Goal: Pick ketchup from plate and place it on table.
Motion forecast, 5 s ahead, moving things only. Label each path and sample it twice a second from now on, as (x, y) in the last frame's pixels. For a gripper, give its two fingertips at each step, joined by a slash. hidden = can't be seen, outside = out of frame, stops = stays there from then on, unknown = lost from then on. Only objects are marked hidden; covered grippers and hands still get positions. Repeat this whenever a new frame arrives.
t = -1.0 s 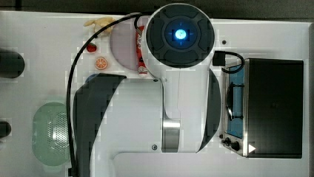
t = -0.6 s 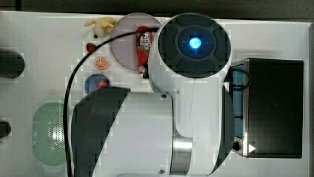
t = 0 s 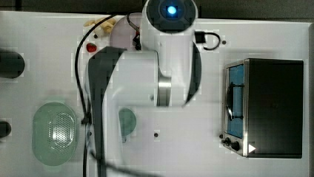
gripper: (168, 68)/(145, 51) (161, 69)/(139, 60) (160, 55)/(139, 50) (156, 46)/(136, 44) (152, 51)/(133, 49) (151, 49)/(137, 48) (151, 47)/(138, 46) (158, 38)/(142, 36) (169, 38)/(150, 33) (181, 82)/(164, 76) (173, 115)/(159, 110)

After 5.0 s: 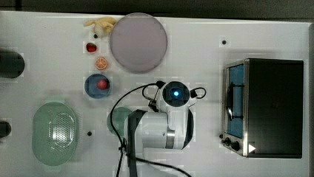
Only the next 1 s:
gripper: (174, 114)/(159, 109) (174, 114)/(155, 107) (181, 103)/(160, 91)

